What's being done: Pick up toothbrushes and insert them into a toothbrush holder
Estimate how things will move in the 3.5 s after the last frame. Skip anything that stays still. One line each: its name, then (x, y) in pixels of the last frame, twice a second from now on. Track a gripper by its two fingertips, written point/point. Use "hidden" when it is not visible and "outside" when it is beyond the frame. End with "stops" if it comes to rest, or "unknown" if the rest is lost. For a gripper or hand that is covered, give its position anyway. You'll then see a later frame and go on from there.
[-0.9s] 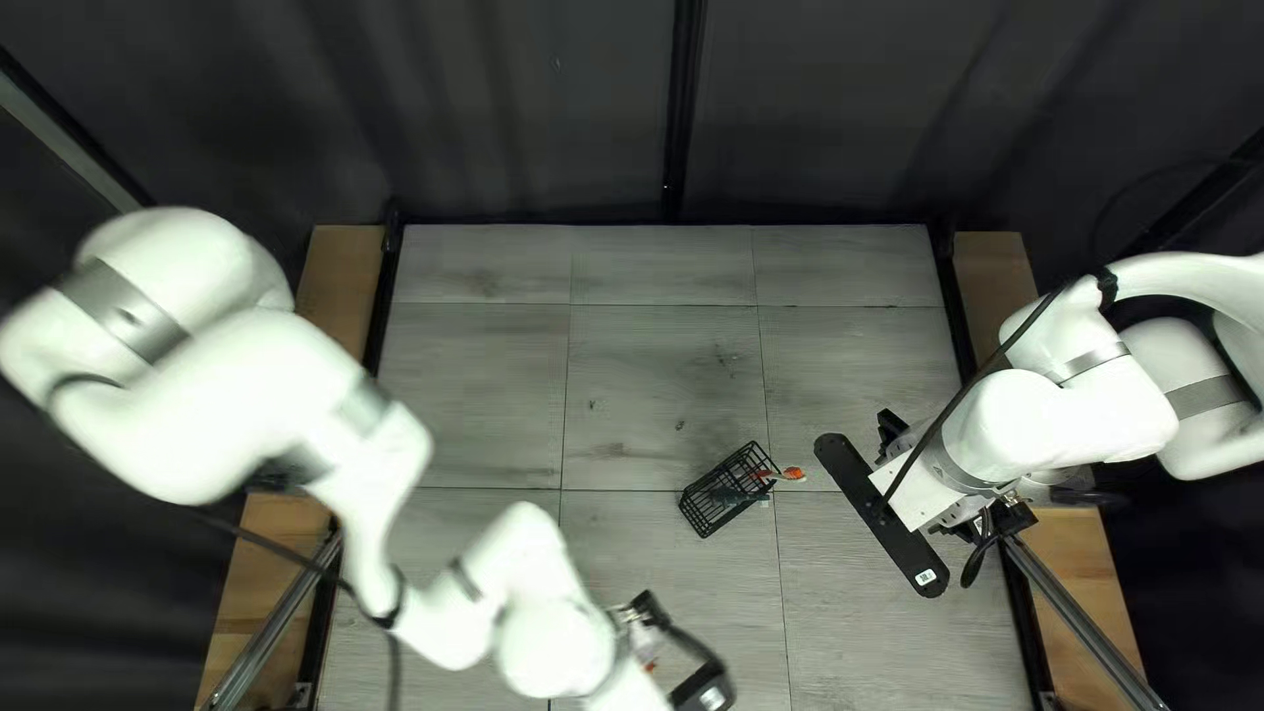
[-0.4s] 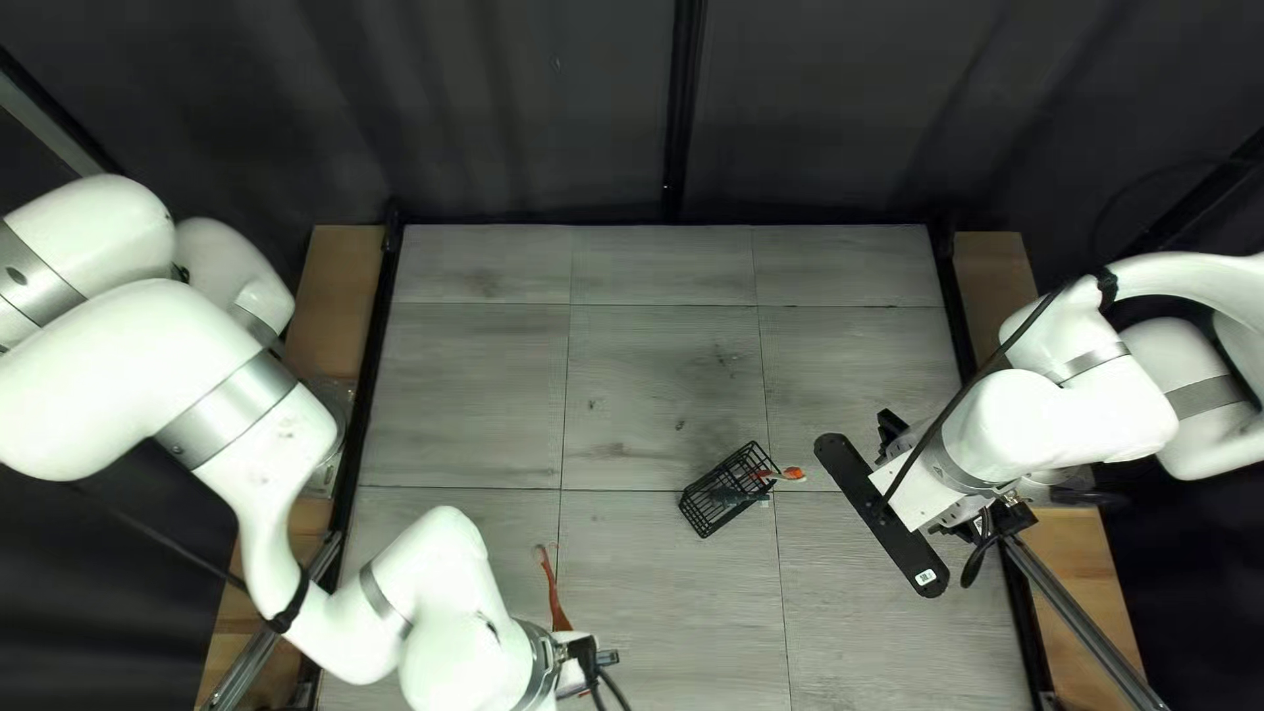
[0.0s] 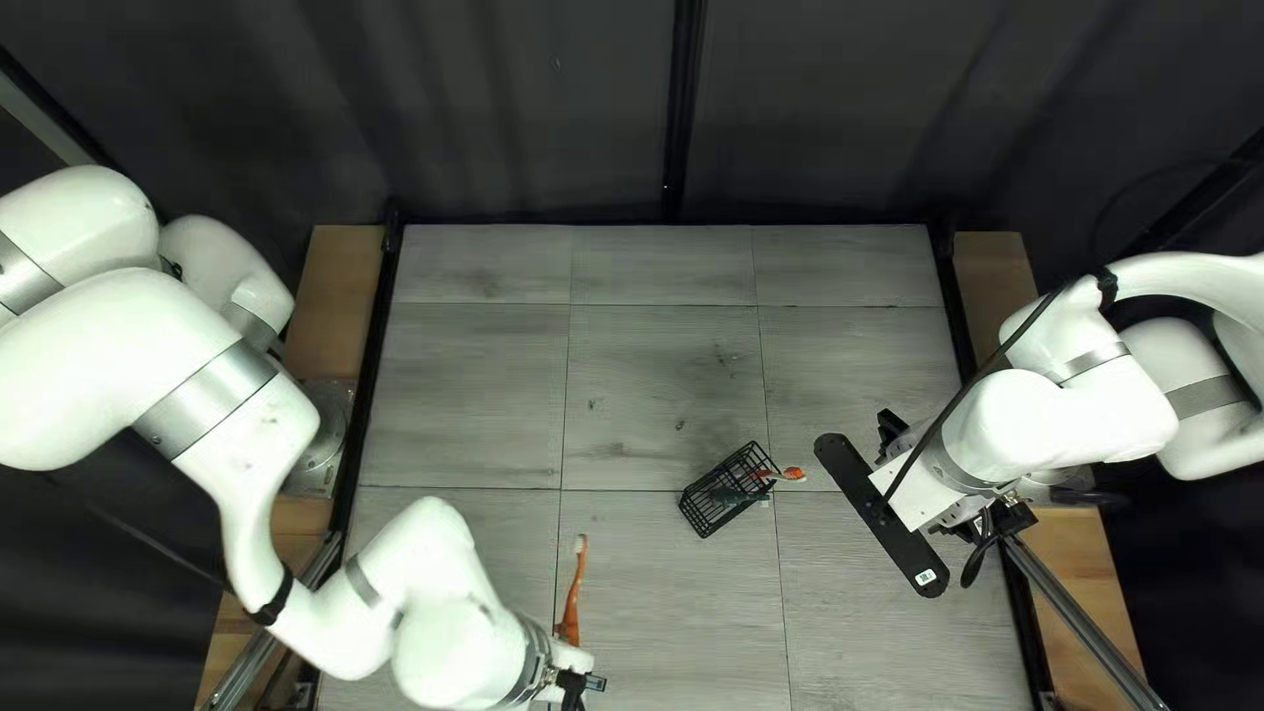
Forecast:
orange toothbrush: (571, 596) (609, 543) (585, 547) stops
robot's left gripper: (565, 668)/(565, 668) (574, 593)/(574, 593) (542, 594)/(542, 594) (548, 601)/(548, 601) (555, 604)/(555, 604) (558, 601)/(558, 601) (564, 599)/(564, 599) (542, 573)/(542, 573)
robot's right gripper: (938, 523)/(888, 458) (938, 523)/(888, 458) (938, 523)/(888, 458) (933, 509)/(881, 445) (876, 458)/(827, 396) (855, 446)/(810, 383) (816, 455)/(791, 385) (750, 479)/(727, 410)

